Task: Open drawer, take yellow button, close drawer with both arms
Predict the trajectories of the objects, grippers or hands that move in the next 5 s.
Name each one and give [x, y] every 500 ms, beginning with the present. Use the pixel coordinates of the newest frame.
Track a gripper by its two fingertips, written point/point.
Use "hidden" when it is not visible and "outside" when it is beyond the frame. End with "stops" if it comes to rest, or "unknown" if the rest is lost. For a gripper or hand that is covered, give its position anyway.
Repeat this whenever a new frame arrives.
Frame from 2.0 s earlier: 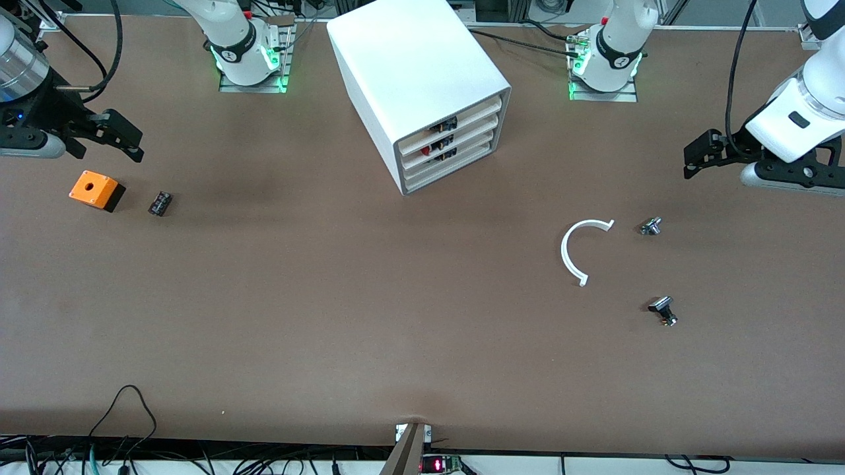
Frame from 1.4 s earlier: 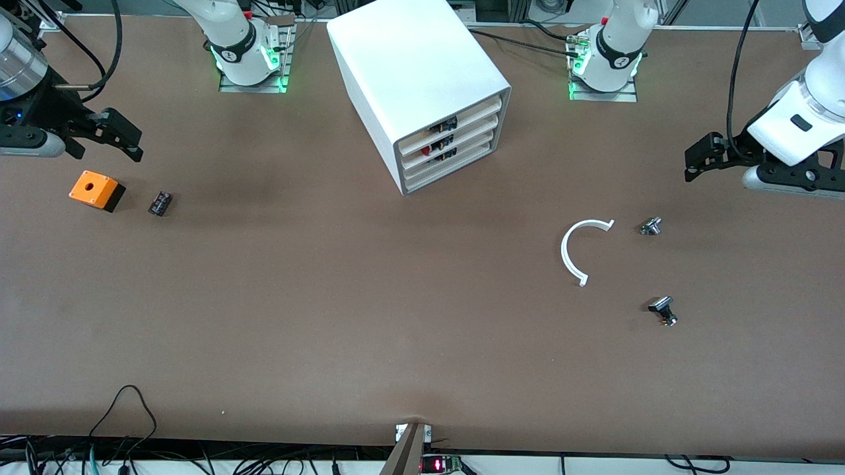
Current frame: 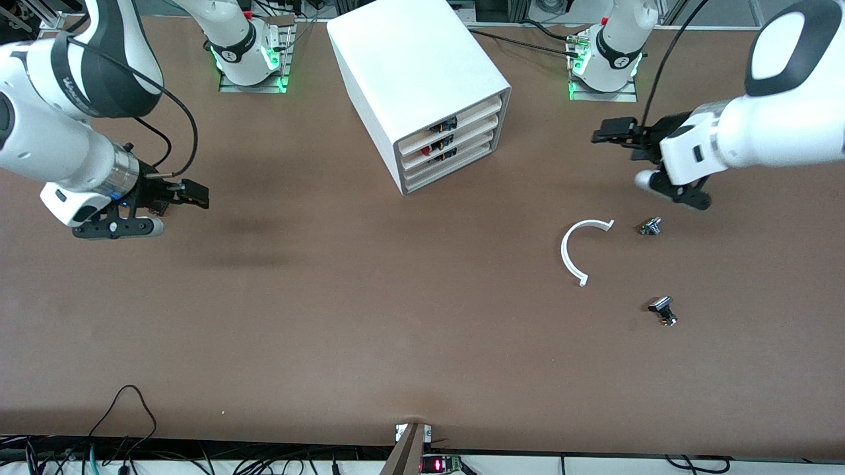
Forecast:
yellow push button: [442, 127] [442, 127] [442, 127] [442, 127] [442, 127] [442, 127] [443, 132] [454, 160] [465, 177] [470, 183] [470, 183]
white cabinet drawer: [424, 77] [424, 77] [424, 77] [424, 77] [424, 77] [424, 77] [427, 84] [440, 114] [451, 131] [456, 139] [456, 139]
robot's left gripper: [593, 138]/[628, 155] [530, 136]/[551, 156] [494, 127]/[502, 145] [479, 125]/[487, 140] [464, 111]/[471, 126] [467, 110]/[471, 119] [467, 113]/[468, 117] [484, 151]/[485, 154] [494, 170]/[495, 174] [516, 180]/[524, 201] [556, 182]/[573, 206]
robot's right gripper: [161, 208]/[205, 205] [198, 219]/[240, 218] [230, 218]/[272, 222] [268, 219]/[308, 229] [312, 211]/[350, 229] [341, 213]/[375, 237] [362, 207]/[394, 235] [383, 193]/[413, 223] [434, 164]/[458, 197] [456, 157]/[477, 189] [461, 162]/[481, 194]

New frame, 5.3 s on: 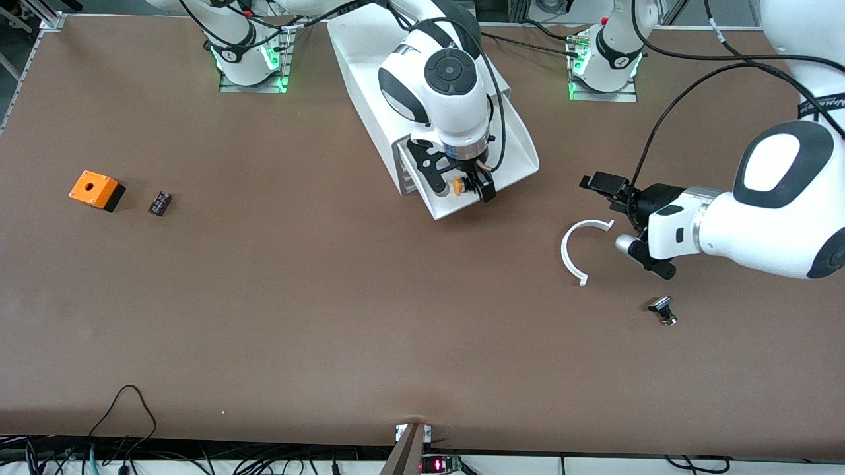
yellow push button: [470, 183] [471, 183] [461, 186] [414, 196] [336, 228] [257, 259] [208, 285] stops
white cabinet drawer: [456, 139] [456, 139] [456, 139] [456, 139] [454, 137] [452, 135] [444, 120] [430, 91] [424, 77] stops
robot's left gripper: [582, 182]/[609, 203] [624, 187]/[668, 208] [645, 194]/[691, 212] [630, 214]/[677, 217] [536, 242]/[575, 236] [478, 221]/[512, 209] [461, 192]/[495, 181] [440, 161]/[475, 153] [433, 148]/[469, 140] [432, 148]/[468, 140] [483, 180]/[524, 175]
robot's right gripper: [464, 164]/[484, 196] [474, 175]/[483, 189] [472, 178]/[481, 192] [415, 188]/[428, 202] [313, 224]/[330, 232] [233, 257]/[252, 260] [203, 280]/[220, 279] [197, 283]/[213, 281] [197, 278]/[212, 277] [179, 288]/[213, 285] [151, 283]/[192, 277]

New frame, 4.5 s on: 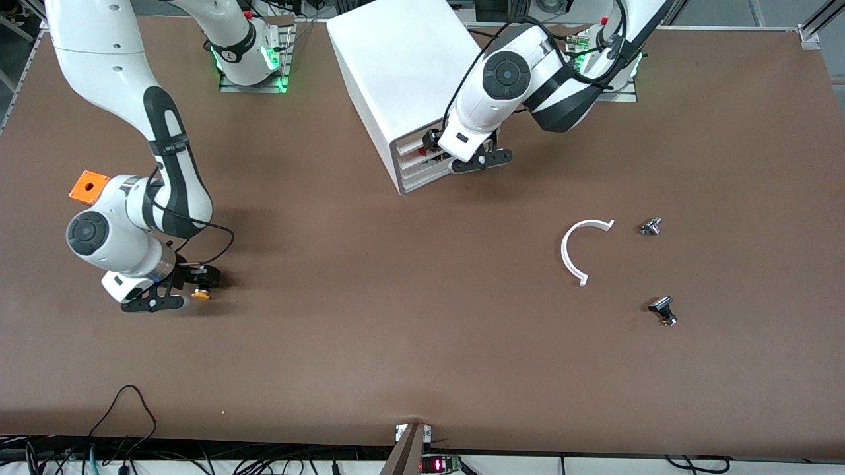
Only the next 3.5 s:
robot's left gripper: [433, 147]/[468, 140] [474, 176]/[515, 170] [576, 206]/[624, 208] [670, 180]/[728, 187] [723, 149]/[785, 154] [702, 141]/[763, 147] [702, 153]/[760, 159] [708, 157]/[766, 161]
robot's right gripper: [182, 286]/[214, 284] [154, 286]/[194, 280] [132, 247]/[176, 242] [111, 195]/[160, 194] [84, 148]/[136, 150] [80, 146]/[134, 148] [80, 146]/[135, 148] [72, 149]/[128, 151]

